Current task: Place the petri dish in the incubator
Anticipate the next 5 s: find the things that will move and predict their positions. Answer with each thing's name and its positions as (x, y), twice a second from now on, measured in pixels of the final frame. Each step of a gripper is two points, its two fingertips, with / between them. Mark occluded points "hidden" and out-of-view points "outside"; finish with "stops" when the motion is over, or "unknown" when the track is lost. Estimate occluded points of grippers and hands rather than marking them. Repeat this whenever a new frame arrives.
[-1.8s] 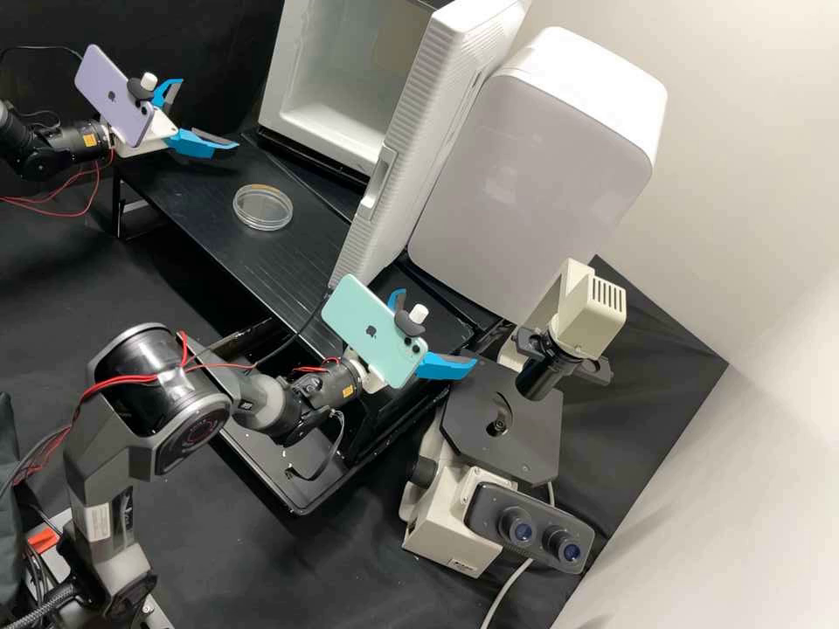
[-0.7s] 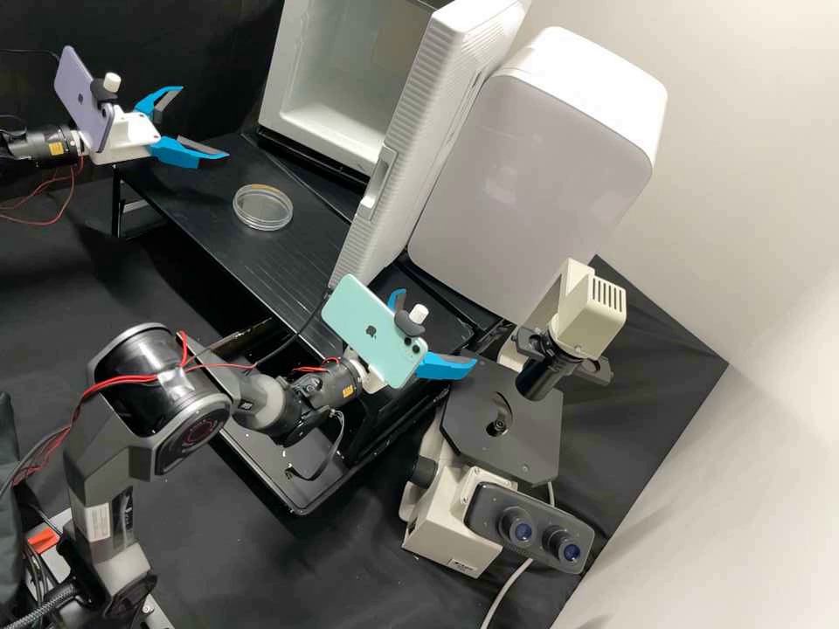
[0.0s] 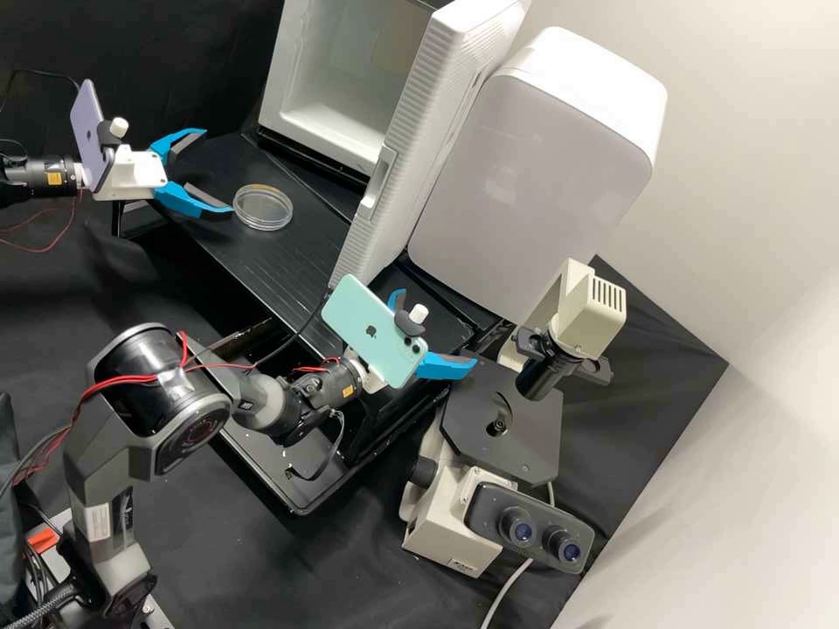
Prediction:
robot's left gripper: (223, 212)/(194, 138) (230, 240)/(219, 187) (233, 232)/(223, 188) (247, 238)/(230, 181) (257, 238)/(240, 184) (262, 238)/(244, 184) (267, 222)/(259, 198) stops

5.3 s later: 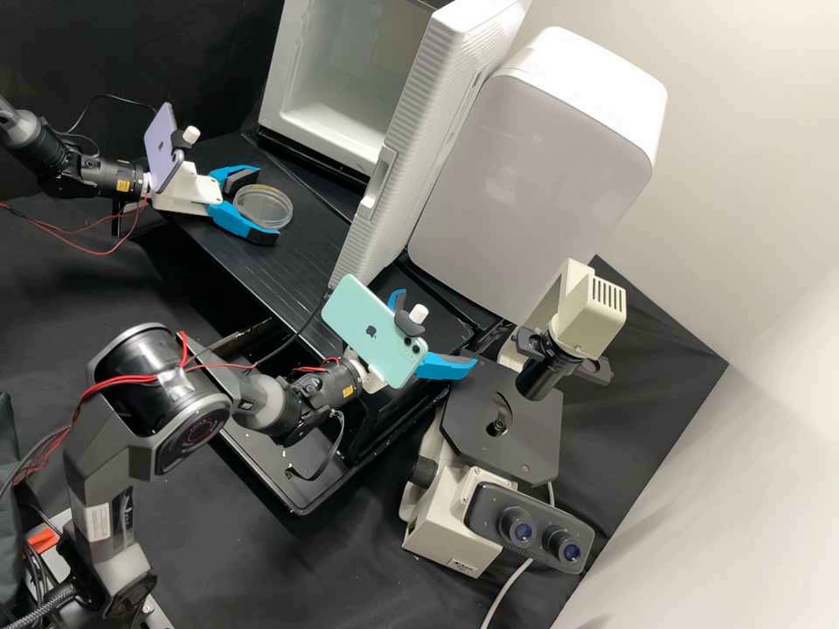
clear petri dish: (262, 207) (262, 207) (265, 199) (265, 198) (266, 194) (269, 172) (277, 150) (280, 147) (287, 142) (309, 127) (334, 117)
robot's left gripper: (272, 224)/(263, 200) (272, 223)/(263, 199) (272, 219)/(262, 196) (272, 217)/(261, 195) (272, 216)/(262, 193) (282, 181)/(268, 155) (284, 165)/(270, 138) (288, 161)/(275, 134) (289, 161)/(275, 133) (318, 140)/(302, 114) (347, 128)/(328, 105)

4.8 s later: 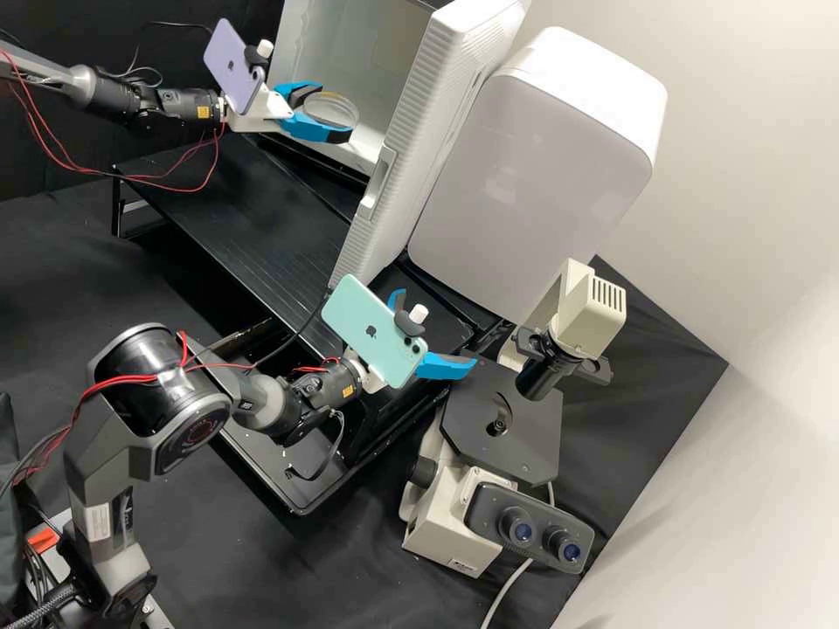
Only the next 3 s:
clear petri dish: (329, 114) (342, 121) (349, 122) stops
robot's left gripper: (337, 126)/(319, 103) (355, 130)/(334, 109) (364, 130)/(340, 110) (366, 129)/(340, 109) (383, 147)/(324, 98) (378, 152)/(319, 104) (374, 151)/(315, 103)

